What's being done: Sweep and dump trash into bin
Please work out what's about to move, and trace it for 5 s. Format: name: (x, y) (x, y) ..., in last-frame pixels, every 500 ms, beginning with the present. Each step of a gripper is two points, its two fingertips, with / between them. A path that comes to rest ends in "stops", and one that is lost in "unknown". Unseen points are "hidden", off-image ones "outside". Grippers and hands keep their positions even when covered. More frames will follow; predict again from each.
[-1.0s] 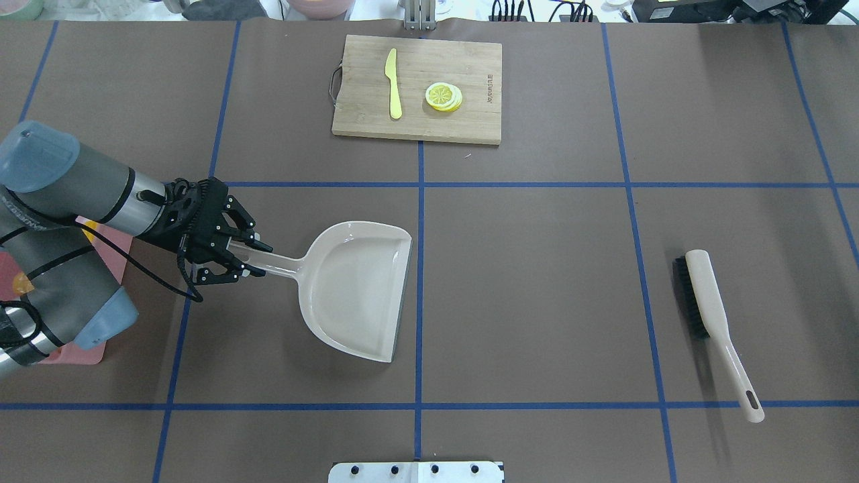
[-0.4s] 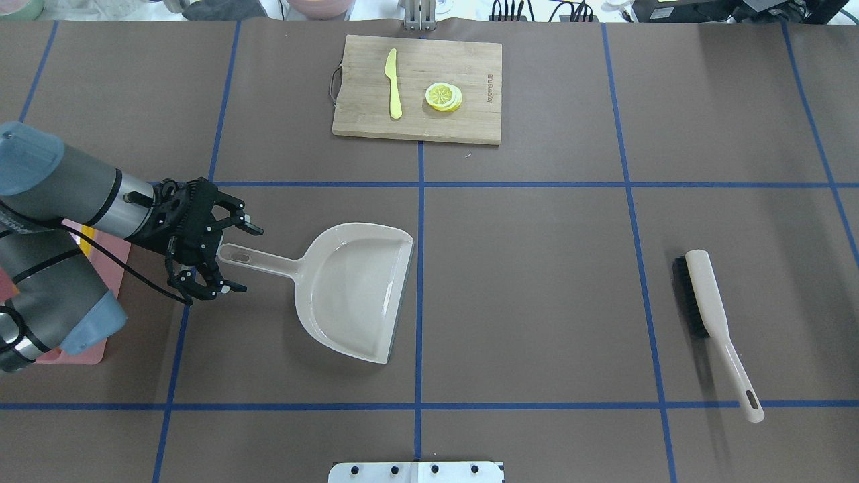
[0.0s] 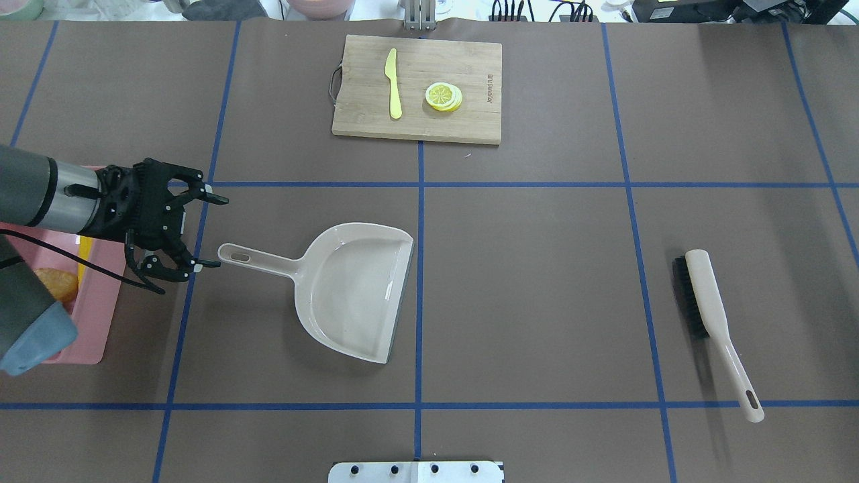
black robot gripper: (228, 201)/(220, 264) (134, 196)/(160, 251) (43, 171)/(70, 215) outside outside outside outside outside outside outside outside

